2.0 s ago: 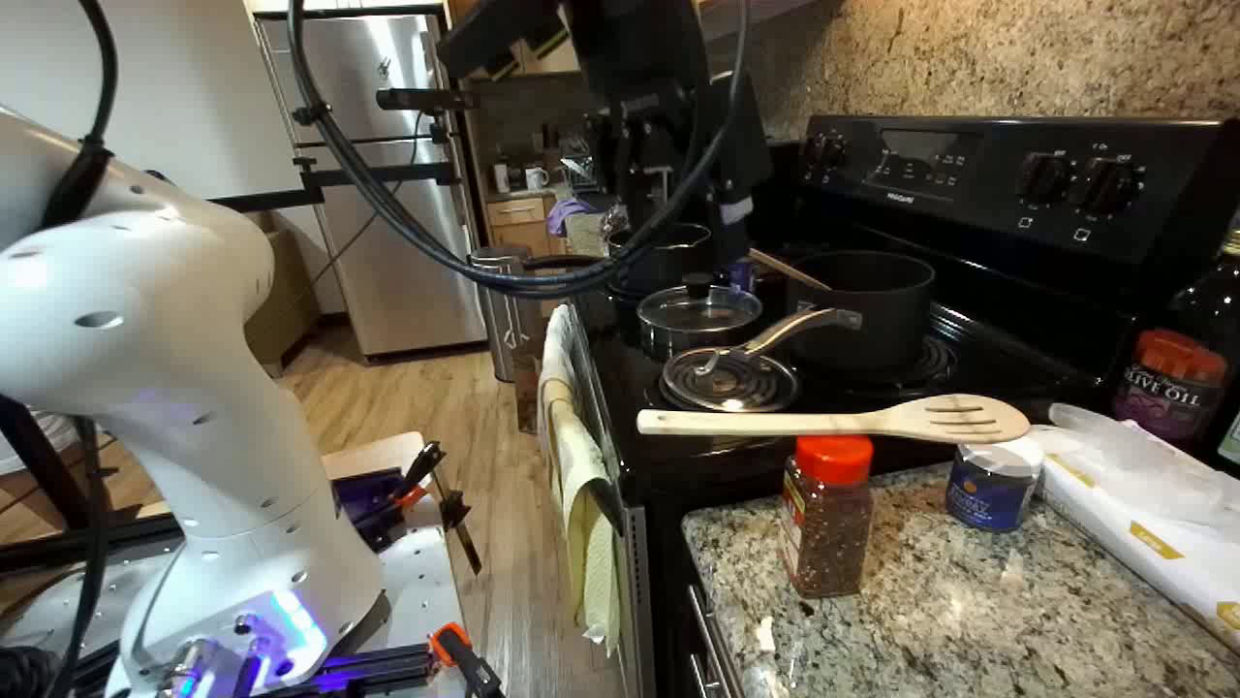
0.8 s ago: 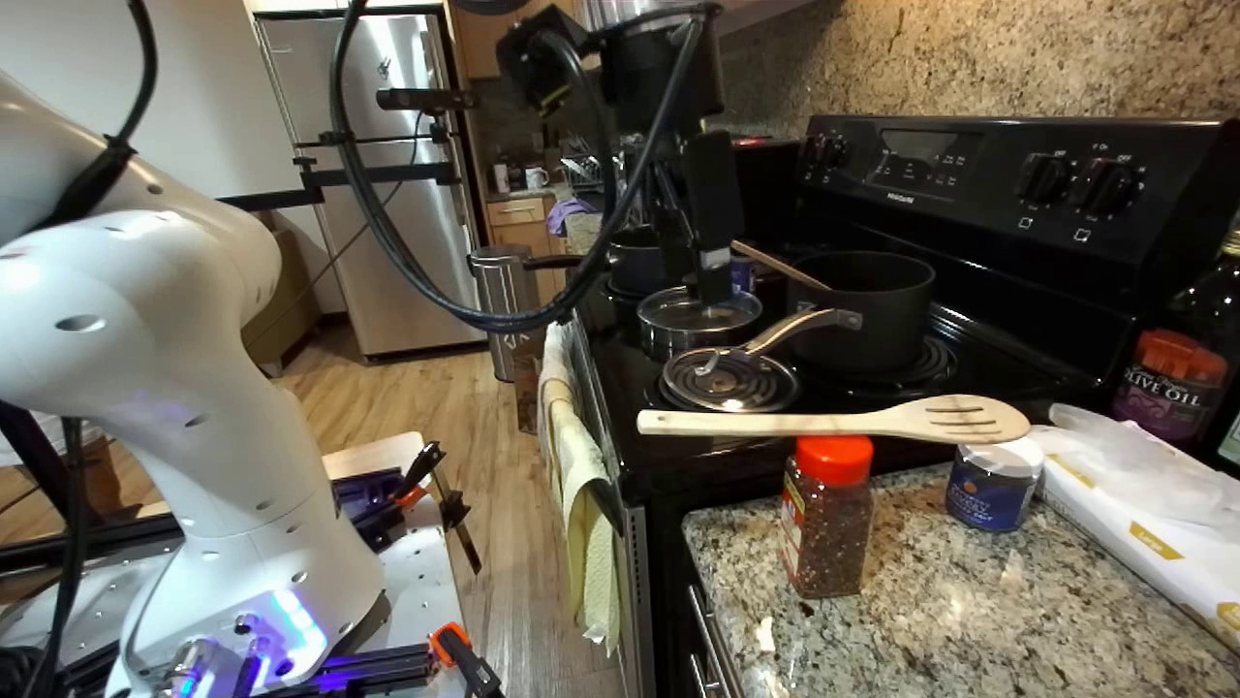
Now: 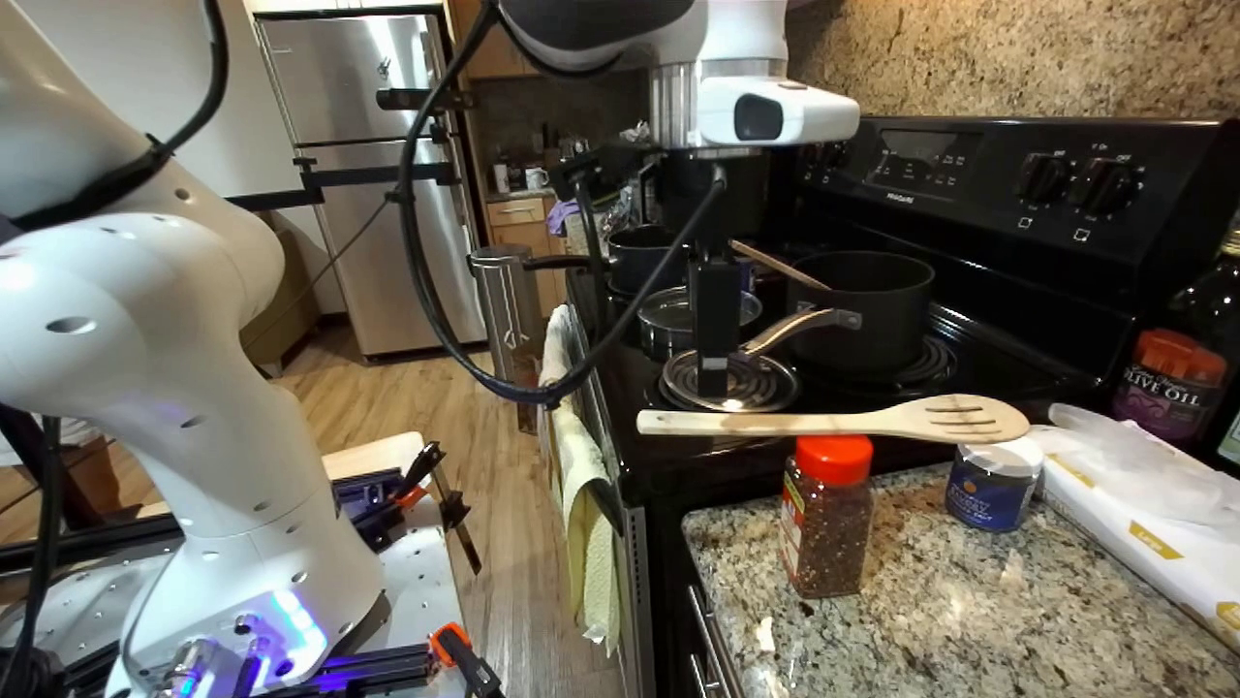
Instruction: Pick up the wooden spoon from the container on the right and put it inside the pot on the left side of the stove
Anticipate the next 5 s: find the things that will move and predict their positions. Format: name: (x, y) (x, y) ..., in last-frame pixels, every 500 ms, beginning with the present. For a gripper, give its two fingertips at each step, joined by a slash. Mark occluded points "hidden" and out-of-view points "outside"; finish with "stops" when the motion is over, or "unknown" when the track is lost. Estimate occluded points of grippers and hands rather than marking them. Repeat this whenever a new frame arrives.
wooden slotted spoon: (849, 421) (849, 421) (854, 424) (864, 429) (874, 437) stops
gripper: (711, 394)/(706, 349) (713, 426)/(714, 374) (721, 427)/(721, 396) (727, 413)/(727, 411) (735, 418)/(734, 399) (754, 413)/(749, 370) (752, 409)/(765, 357) (755, 404)/(775, 353) (710, 415)/(760, 379) (724, 405)/(774, 369) (730, 423)/(776, 389)

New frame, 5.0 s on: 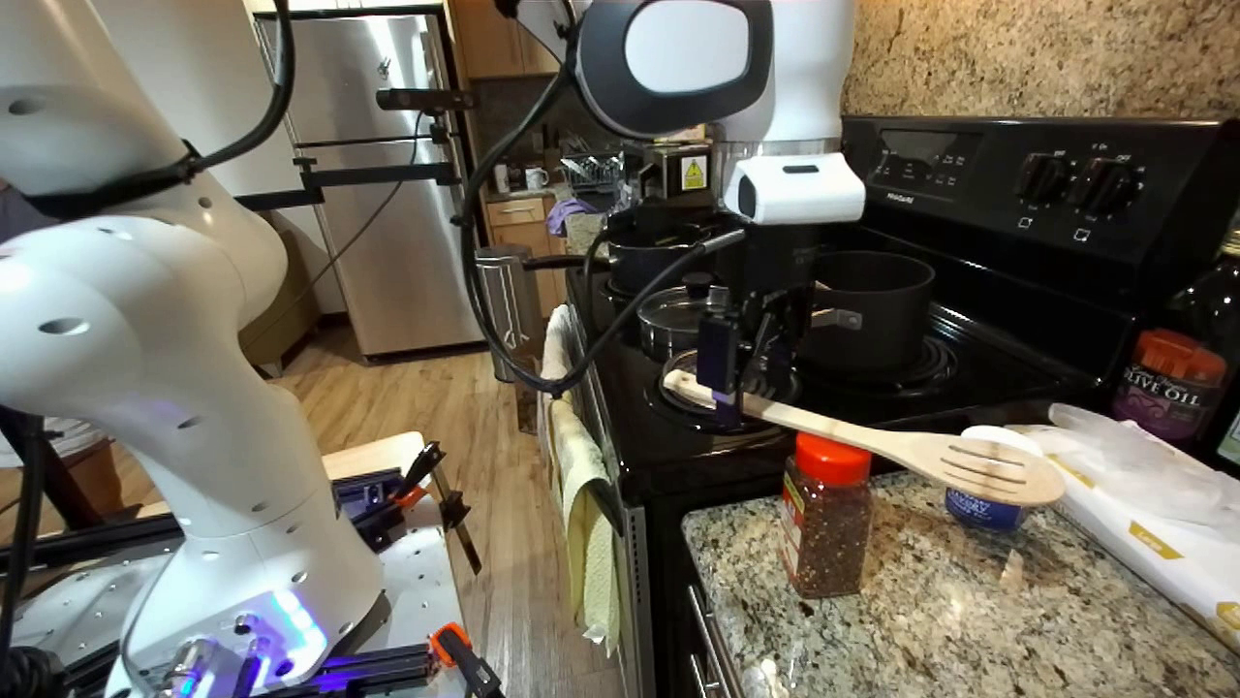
wooden slotted spoon: (880, 440) (880, 440) (887, 433) (919, 349) (810, 207) (696, 122) (673, 115) (632, 117) (609, 130) (606, 147) (606, 165)
gripper: (730, 423)/(776, 389) (742, 426)/(765, 408) (746, 424)/(761, 413) (755, 366)/(769, 357) (692, 244)/(698, 243) (621, 156)/(620, 164) (614, 151)/(612, 159) (593, 142)/(584, 145) (590, 145)/(577, 147) (601, 176)/(585, 176) (602, 181)/(586, 181)

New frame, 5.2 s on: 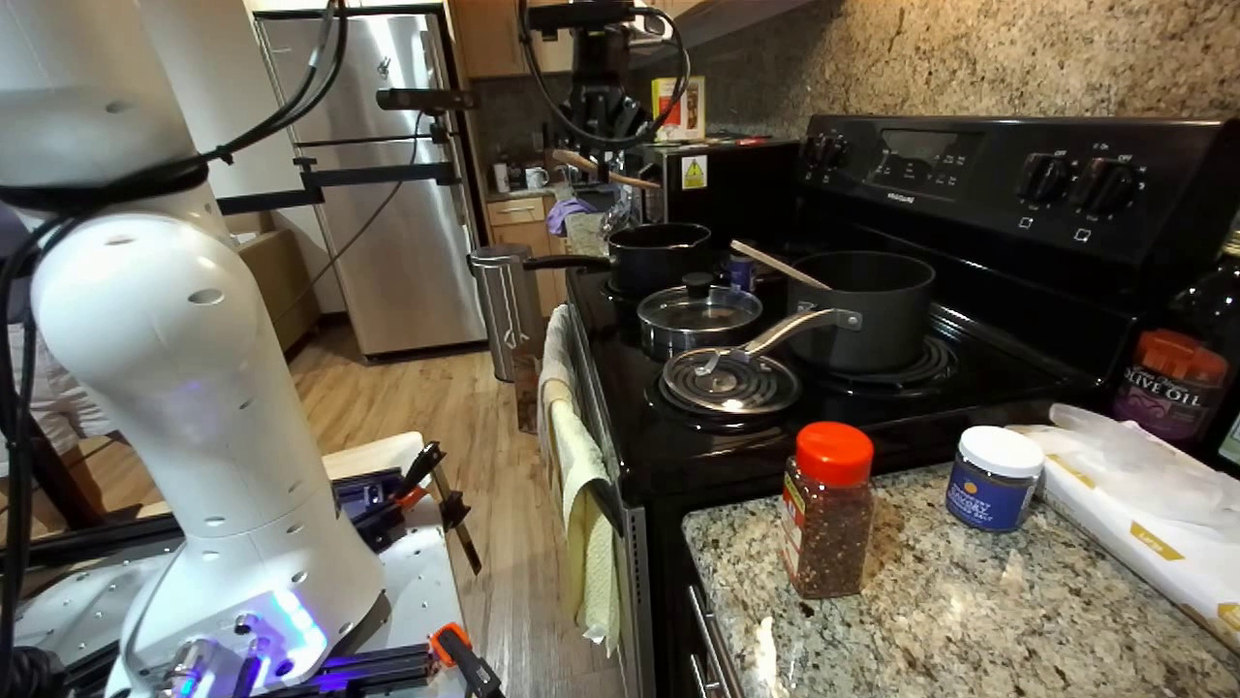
wooden slotted spoon: (606, 173) (619, 167) (641, 178) (651, 193) (657, 214) (659, 233) (659, 236) (659, 246) stops
gripper: (602, 181)/(586, 181) (617, 172)/(601, 173) (646, 176)/(629, 177) (658, 197)/(643, 199) (668, 215)/(654, 216) (677, 227)/(662, 229) (674, 230)/(660, 232) (681, 229)/(648, 231) (696, 195)/(650, 201) (711, 169)/(666, 177) (728, 160)/(688, 176)

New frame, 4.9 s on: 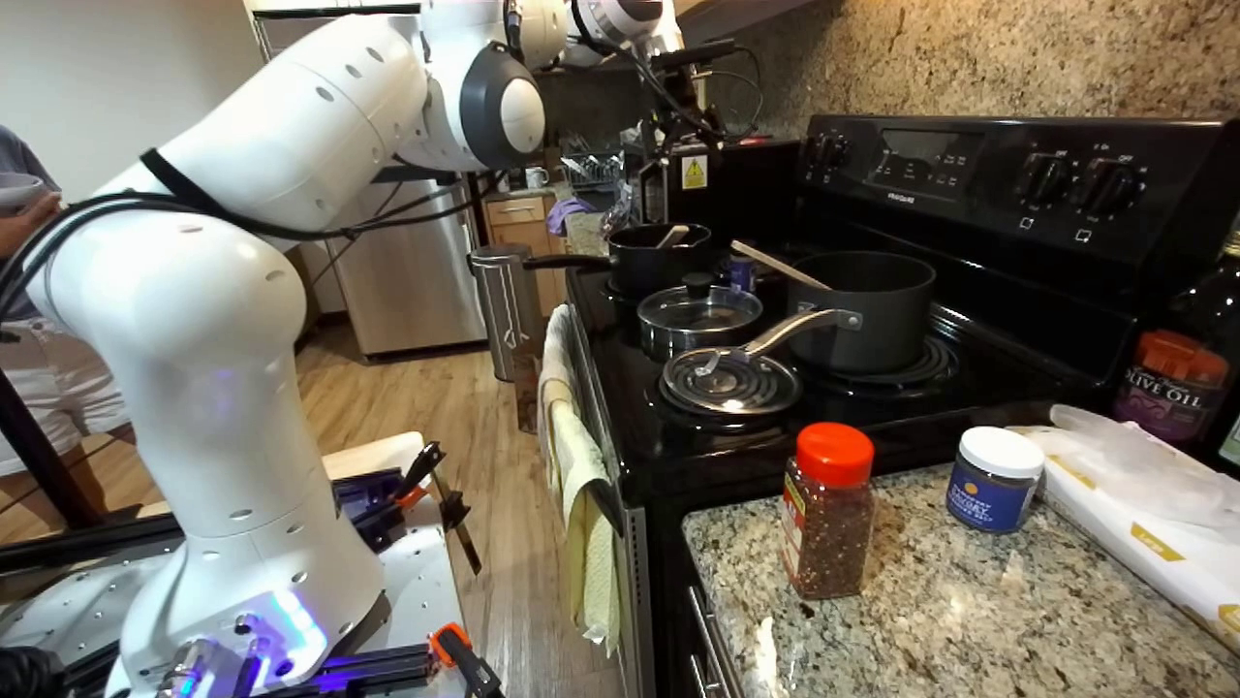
gripper: (719, 165)/(677, 178) (753, 148)/(712, 168) (768, 141)/(727, 164) (789, 131)/(741, 157) (790, 128)/(742, 155) (826, 145)/(775, 169) (840, 158)/(787, 178) (833, 161)/(781, 179) (816, 190)/(761, 191) stops

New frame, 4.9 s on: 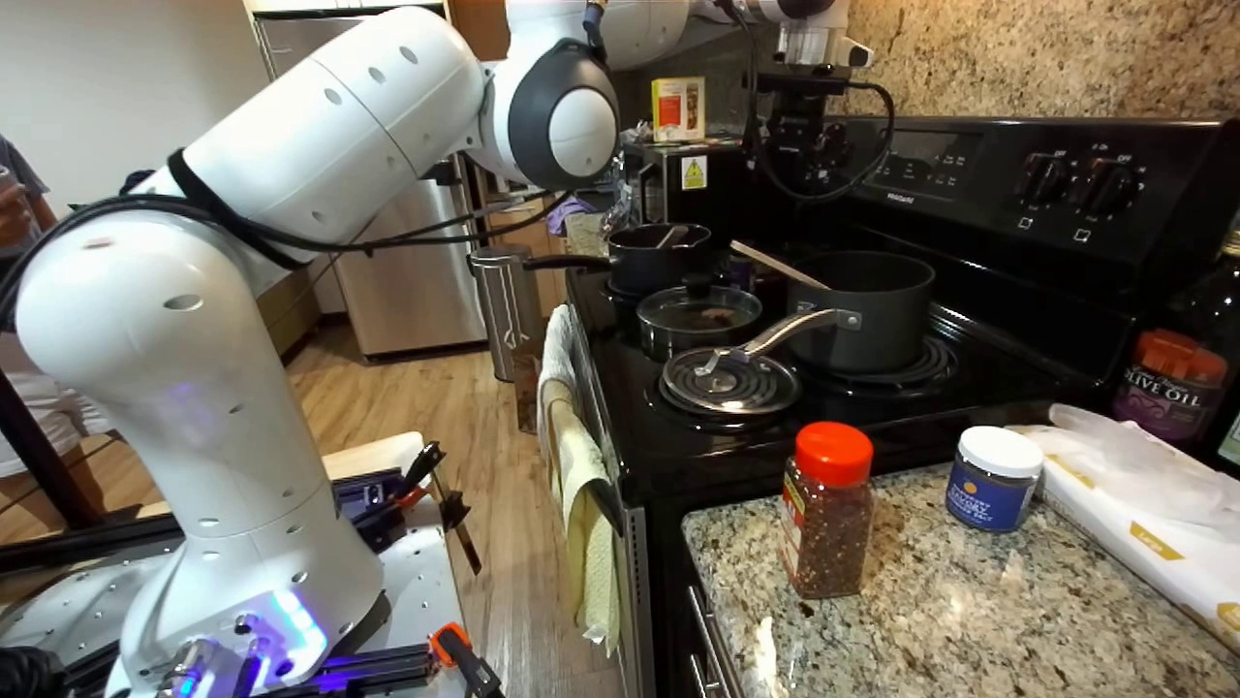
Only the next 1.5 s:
gripper: (811, 193)/(759, 185) (845, 184)/(790, 183) (855, 189)/(801, 187) (864, 166)/(810, 165)

